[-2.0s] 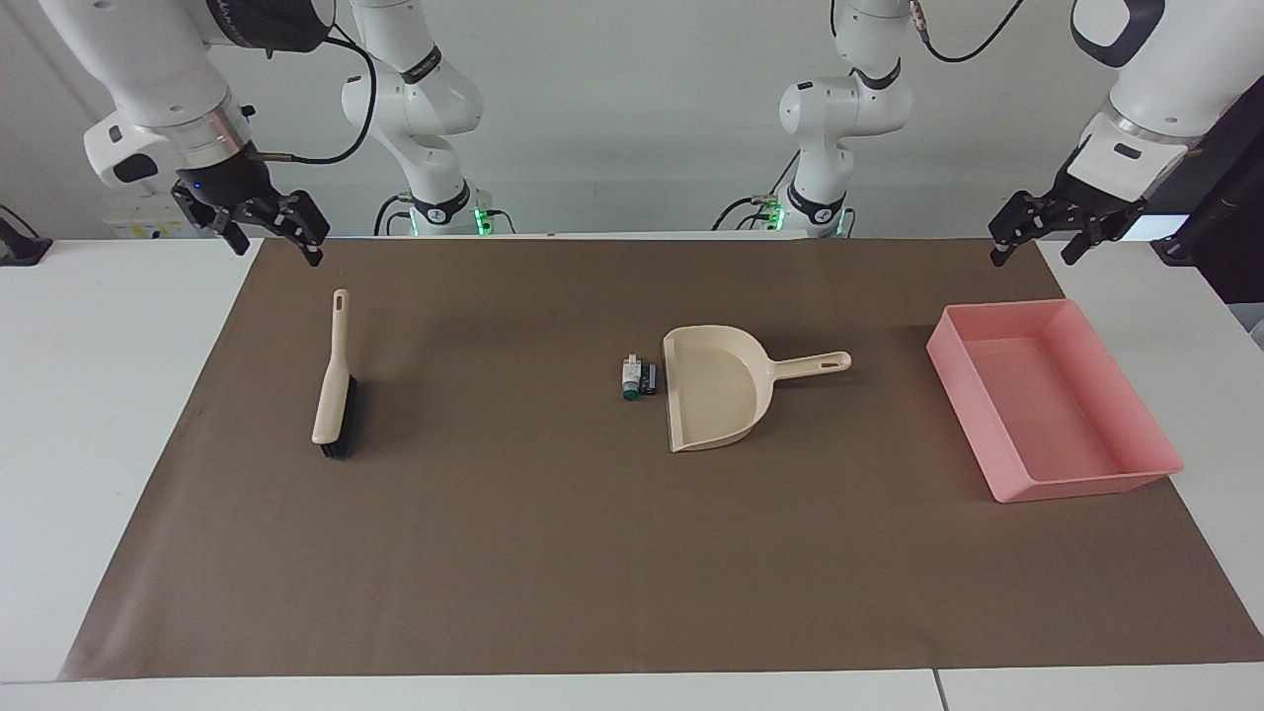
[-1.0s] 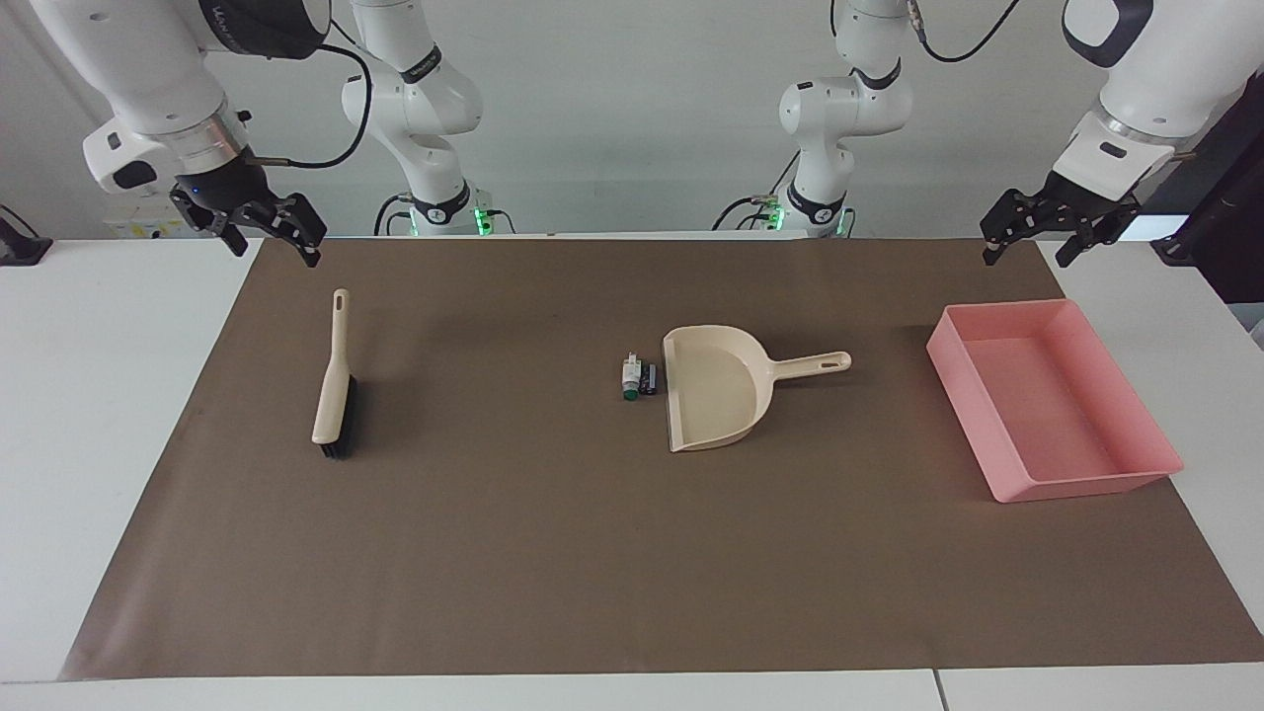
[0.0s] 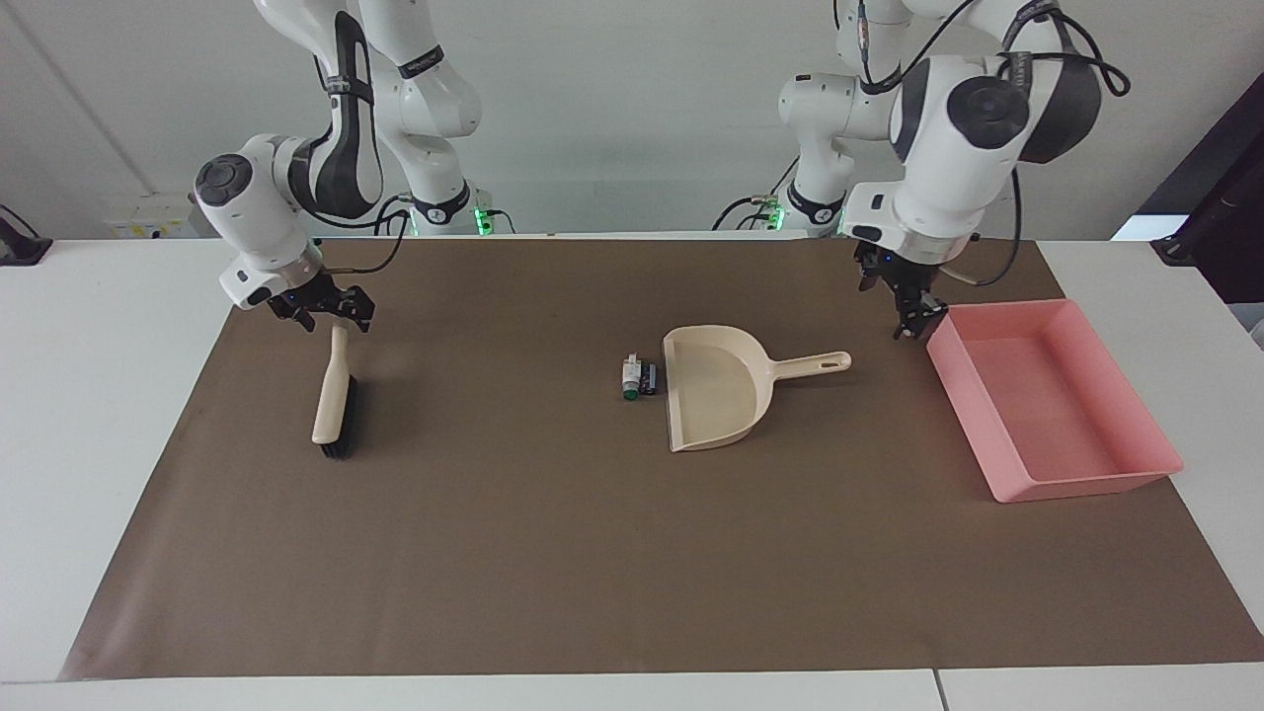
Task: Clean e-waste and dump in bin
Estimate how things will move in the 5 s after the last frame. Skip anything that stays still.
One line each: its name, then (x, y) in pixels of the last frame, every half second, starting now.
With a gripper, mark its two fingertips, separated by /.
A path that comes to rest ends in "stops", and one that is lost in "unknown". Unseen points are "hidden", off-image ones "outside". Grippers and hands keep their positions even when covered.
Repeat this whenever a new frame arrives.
beige hand brush: (336, 383) (336, 383) (332, 386) (334, 386) (418, 372) (515, 349) (580, 341) (649, 332) (688, 324) (668, 324) (481, 317)
beige dustpan: (727, 383) (727, 383) (727, 383) (728, 395) (741, 386) (740, 377) (735, 377) (733, 377) (732, 381) (730, 391) (771, 386)
green-capped push-button switch: (630, 377) (630, 377) (630, 377) (630, 377) (630, 377) (630, 377) (633, 377) (673, 370) (725, 369) (722, 377) (763, 370)
small black electronic component: (648, 379) (648, 379) (648, 379) (648, 381) (648, 383) (648, 383) (651, 383) (691, 383) (752, 393) (741, 403) (786, 396)
robot's left gripper: (871, 288)/(906, 333) (818, 325)/(837, 364) (787, 348)/(802, 383) (791, 365)/(798, 381) (810, 352)/(817, 367) (810, 353)/(815, 369) (802, 352)/(807, 368) (800, 353)/(805, 369) (795, 360)/(800, 375) (794, 369)/(799, 384) (836, 361)/(843, 377)
robot's right gripper: (313, 328)/(364, 329) (316, 330)/(363, 330) (329, 334)/(353, 334) (337, 335)/(352, 335) (422, 316)/(437, 316) (512, 299)/(527, 299) (572, 293)/(586, 293) (635, 287)/(648, 284) (691, 277)/(704, 272) (658, 274)/(671, 271) (487, 257)/(502, 257)

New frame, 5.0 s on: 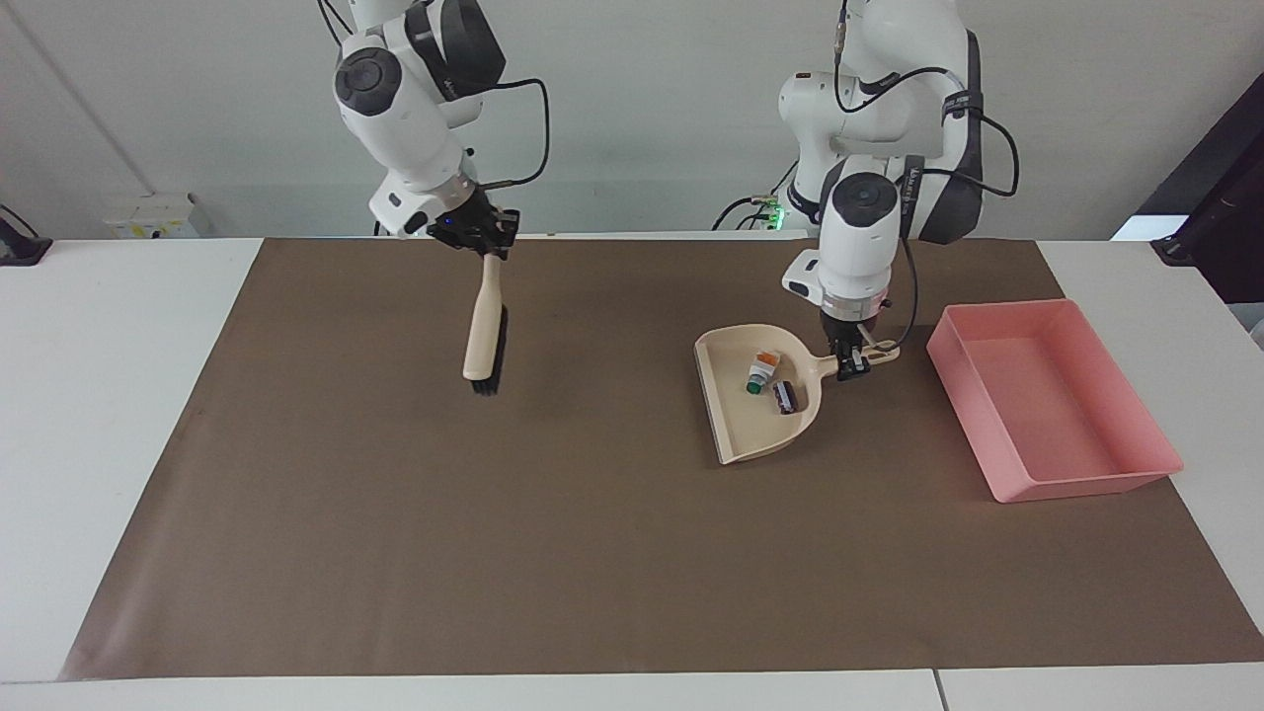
beige hand brush: (486, 316) (365, 344) (331, 372) (321, 386) stops
beige dustpan: (768, 387) (853, 365) (966, 350) (1060, 341) (1106, 346) (1128, 356) (1149, 348) (1070, 328) (930, 332) (819, 361) (768, 376)
green-capped push-button switch: (760, 371) (841, 349) (948, 334) (1043, 326) (1090, 329) (1054, 363) hidden hidden hidden hidden hidden
small black electronic component: (784, 397) (851, 379) (984, 363) (1091, 353) (1117, 355) hidden hidden hidden hidden hidden hidden
robot's left gripper: (834, 362)/(840, 377) (923, 342)/(930, 359) (1045, 322)/(1057, 339) (1139, 310)/(1154, 326) (1196, 306)/(1210, 323) (1222, 311)/(1234, 329) (1248, 292)/(1260, 312) (1164, 285)/(1174, 304) (1010, 314)/(1013, 333) (870, 345)/(873, 362) (832, 354)/(836, 371)
robot's right gripper: (493, 256)/(509, 256) (363, 288)/(379, 287) (318, 324)/(333, 324) (326, 338)/(341, 338) (315, 337)/(349, 336) (244, 309)/(309, 312) (203, 219)/(271, 236) (208, 236)/(275, 253) (210, 236)/(277, 253) stops

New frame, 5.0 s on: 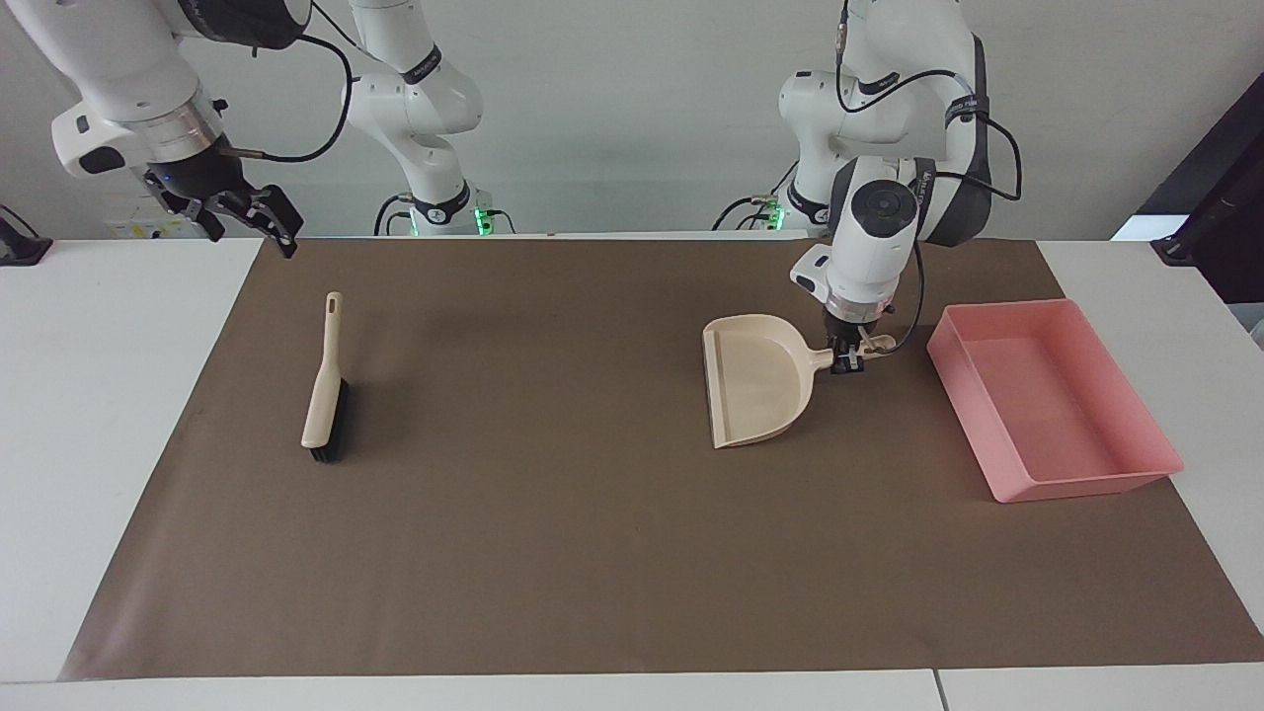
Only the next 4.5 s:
robot's left gripper: (832, 354)/(836, 371) (833, 350)/(847, 380) (892, 316)/(940, 347) (950, 311)/(1011, 321) (1002, 276)/(1067, 278) (1008, 244)/(1074, 245) (1006, 243)/(1071, 243) (1002, 247)/(1067, 247) (989, 250)/(1054, 248) (970, 250)/(1036, 249)
robot's right gripper: (219, 236)/(287, 252) (248, 244)/(317, 256) stops

